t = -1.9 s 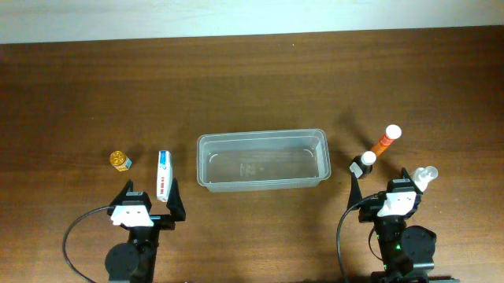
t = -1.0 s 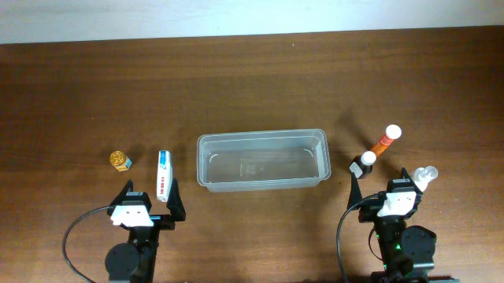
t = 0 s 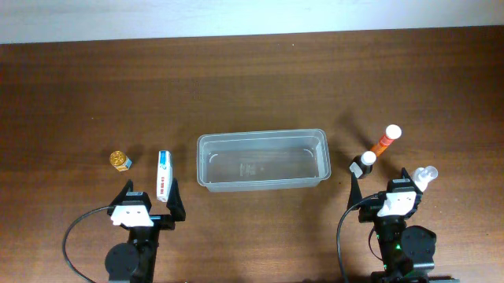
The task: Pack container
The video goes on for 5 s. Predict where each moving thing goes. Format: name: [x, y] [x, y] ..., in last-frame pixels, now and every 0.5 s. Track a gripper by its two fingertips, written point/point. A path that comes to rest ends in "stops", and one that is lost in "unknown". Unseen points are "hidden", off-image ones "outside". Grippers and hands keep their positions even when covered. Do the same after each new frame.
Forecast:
dark bottle with white cap: [362, 165] [362, 165] [362, 165] [362, 165] [362, 165] [362, 165] [361, 164] [359, 160] [346, 143] [319, 148] [312, 154]
robot's left gripper: [133, 182]/[174, 180] [133, 182]/[174, 180] [129, 181]/[170, 176] [132, 175]/[173, 167] [138, 179]/[177, 170] stops
robot's right gripper: [355, 174]/[397, 171] [350, 175]/[391, 170] [356, 165]/[399, 161] [350, 147]/[391, 147] [347, 156]/[382, 162] [349, 159]/[371, 163] [356, 160]/[366, 162] [360, 162]/[365, 163] [334, 135]/[340, 135] [313, 141]/[319, 142] [307, 150]/[318, 151]

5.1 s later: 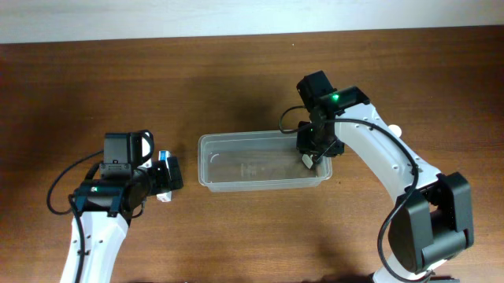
orange tube with white cap: [386, 141] [386, 141] [386, 141] [386, 141] [382, 142] [353, 154] [336, 159] [324, 163] stops
robot's right gripper: [305, 150]/[319, 152] [326, 111]/[357, 118] [388, 121]/[421, 134] [380, 139]/[399, 145] [383, 141]/[393, 144] [364, 146]/[376, 146] [320, 155]/[330, 154] [319, 161]/[330, 159] [315, 145]/[335, 142] [417, 142]/[448, 156] [408, 167]/[434, 182]

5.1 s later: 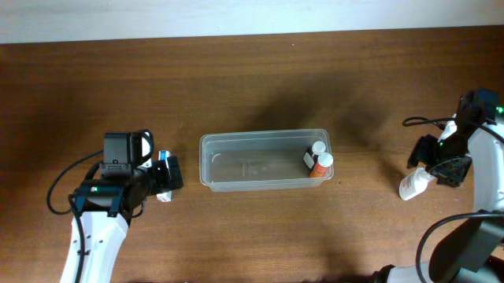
white bottle with clear cap: [417, 183] [417, 182] [393, 171] [339, 145] [306, 140] [299, 146] stops
robot's left gripper: [138, 178]/[177, 170] [138, 178]/[177, 170] [138, 178]/[177, 170] [138, 178]/[177, 170] [138, 178]/[177, 170] [138, 178]/[177, 170] [138, 178]/[177, 170] [117, 169]/[158, 157] [92, 166]/[126, 146] [113, 167]/[131, 157] [121, 168]/[132, 161]
robot's right gripper: [409, 167]/[432, 180] [416, 171]/[426, 176] [411, 170]/[416, 172] [346, 128]/[352, 128] [304, 130]/[309, 129] [296, 136]/[301, 135] [294, 137]/[307, 135] [377, 109]/[425, 119] [384, 131]/[427, 143] stops

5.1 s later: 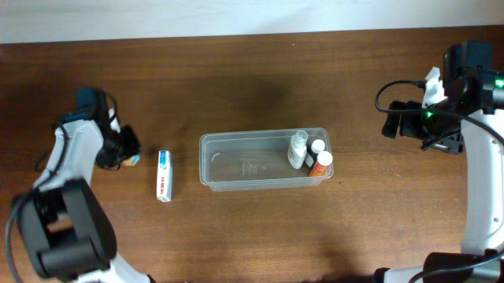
small jar with gold lid: [128, 157] [189, 161] [250, 166] [273, 166] stops
white and blue medicine box: [165, 176] [165, 176] [165, 176] [165, 176] [165, 176] [164, 176] [193, 165] [229, 152] [238, 161] [239, 165] [239, 165]
robot's left gripper: [126, 159]/[137, 153] [229, 135]/[243, 137] [270, 160]/[283, 162] [265, 159]/[284, 161] [137, 132]/[171, 122] [152, 178]/[176, 171] [164, 169]/[171, 167] [234, 138]/[238, 141] [230, 136]/[252, 165] [130, 113]/[173, 110] [109, 139]/[155, 132]
robot's right gripper: [383, 131]/[426, 143] [383, 131]/[426, 143] [383, 131]/[426, 143] [383, 131]/[426, 143] [383, 131]/[426, 143] [383, 132]/[426, 143] [383, 132]/[426, 143] [383, 131]/[426, 143] [383, 132]/[426, 143] [352, 116]/[394, 116] [363, 127]/[409, 126]

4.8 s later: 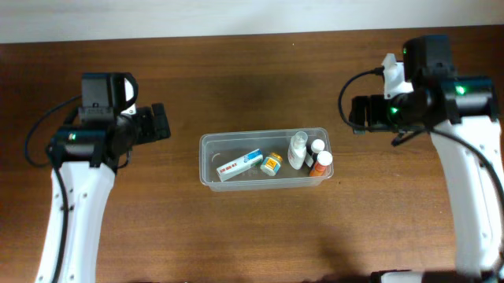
robot's left gripper: [119, 129]/[162, 119] [111, 189]/[157, 182] [120, 225]/[164, 218] [120, 225]/[164, 218] [120, 225]/[164, 218] [120, 225]/[164, 218] [120, 225]/[164, 218] [120, 225]/[164, 218] [119, 225]/[163, 218] [120, 194]/[164, 190] [131, 179]/[174, 181]
robot's right gripper: [351, 119]/[394, 118] [358, 187]/[401, 187] [351, 207]/[390, 207] [355, 186]/[396, 185] [354, 172]/[395, 170] stops

